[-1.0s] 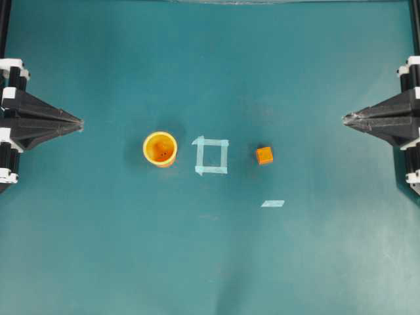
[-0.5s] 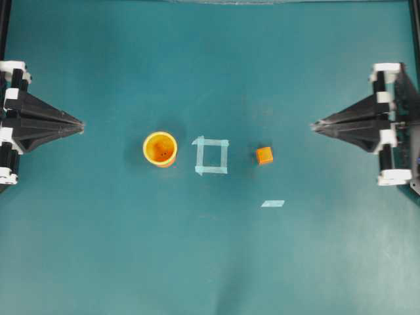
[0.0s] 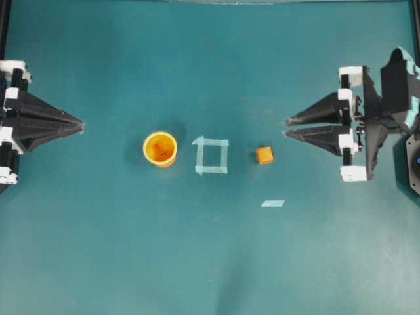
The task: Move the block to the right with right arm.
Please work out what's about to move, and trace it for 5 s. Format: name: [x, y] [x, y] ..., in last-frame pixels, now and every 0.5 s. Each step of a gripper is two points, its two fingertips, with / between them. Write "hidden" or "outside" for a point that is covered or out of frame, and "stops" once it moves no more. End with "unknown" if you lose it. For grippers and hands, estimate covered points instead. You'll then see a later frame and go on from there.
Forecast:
small orange block: [264, 156] [264, 156] [264, 156] [264, 156] [264, 156] [263, 155] [271, 143] [301, 137] [352, 136] [397, 134] [418, 134]
right black gripper: [285, 122]/[283, 133] [271, 123]/[269, 143] [259, 133]/[259, 156] [261, 138]/[260, 163] [262, 144]/[262, 165] [261, 145]/[261, 163] [268, 132]/[267, 152] [299, 126]/[298, 147] [351, 123]/[350, 145] [398, 121]/[395, 145] [418, 121]/[415, 145]

